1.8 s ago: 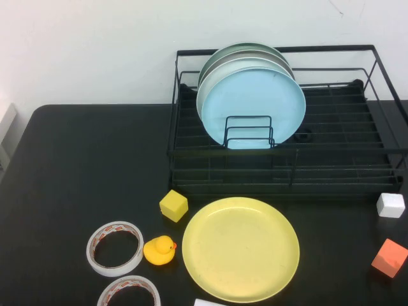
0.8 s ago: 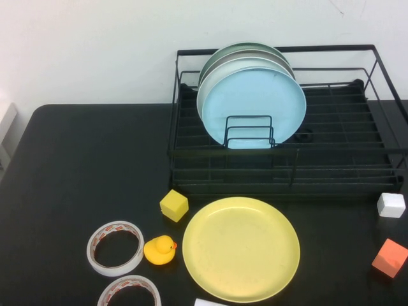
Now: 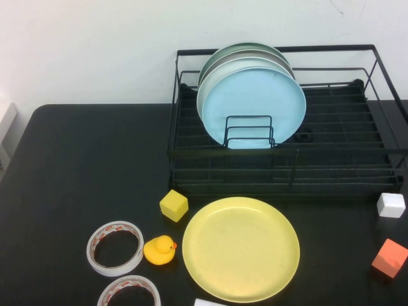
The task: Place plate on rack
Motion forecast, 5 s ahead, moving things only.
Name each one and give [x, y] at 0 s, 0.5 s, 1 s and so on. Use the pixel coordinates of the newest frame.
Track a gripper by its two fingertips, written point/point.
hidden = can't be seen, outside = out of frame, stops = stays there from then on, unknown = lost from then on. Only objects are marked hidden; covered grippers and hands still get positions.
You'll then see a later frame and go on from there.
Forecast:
yellow plate: [241, 249] [241, 249] [241, 249] [241, 249] [241, 249] [241, 249] [241, 249] [239, 248] [236, 245] [232, 247] [240, 258]
robot's left gripper: outside outside outside [95, 223]/[97, 224] [190, 252]/[207, 288] [237, 279]/outside [241, 285]/outside [254, 297]/[256, 303] [255, 293]/[256, 294] [264, 277]/[264, 277] [271, 290]/[272, 291]

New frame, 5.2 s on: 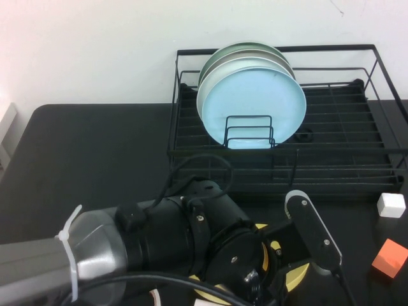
yellow plate: [246, 264] [244, 263] [242, 260] [242, 260] [241, 259] [239, 257] [239, 251] [238, 245] [238, 238] [274, 178] [310, 118]
robot's left gripper: [275, 294]/[275, 295] [274, 294]/[274, 295] [271, 290]/[271, 291] [270, 291]/[270, 291] [269, 289]/[269, 290] [267, 287]/[267, 287] [267, 286]/[267, 287] [266, 287]/[266, 288] [260, 266]/[283, 294] [237, 234]/[238, 235] outside
robot's right gripper: outside outside outside outside [384, 260]/[401, 272] [335, 226]/[355, 245] [283, 242]/[301, 261] [272, 251]/[277, 257] [272, 235]/[275, 238] [319, 173]/[322, 172] [356, 77]/[360, 71]

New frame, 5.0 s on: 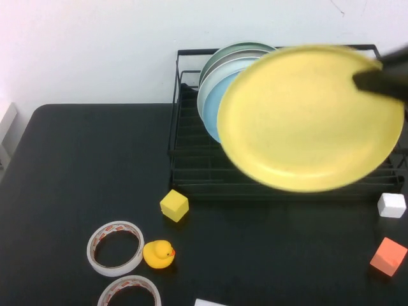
yellow plate: [310, 118] [295, 83] [258, 50] [249, 76] [254, 87] [258, 98] [258, 107] [251, 114] [245, 120] stops
robot's right gripper: [356, 77]/[360, 71] [319, 31]/[320, 24] [283, 14]/[285, 8] [270, 42]/[272, 37] [270, 49]/[271, 45] [273, 58]/[275, 53] [272, 64]/[280, 41] outside outside outside outside

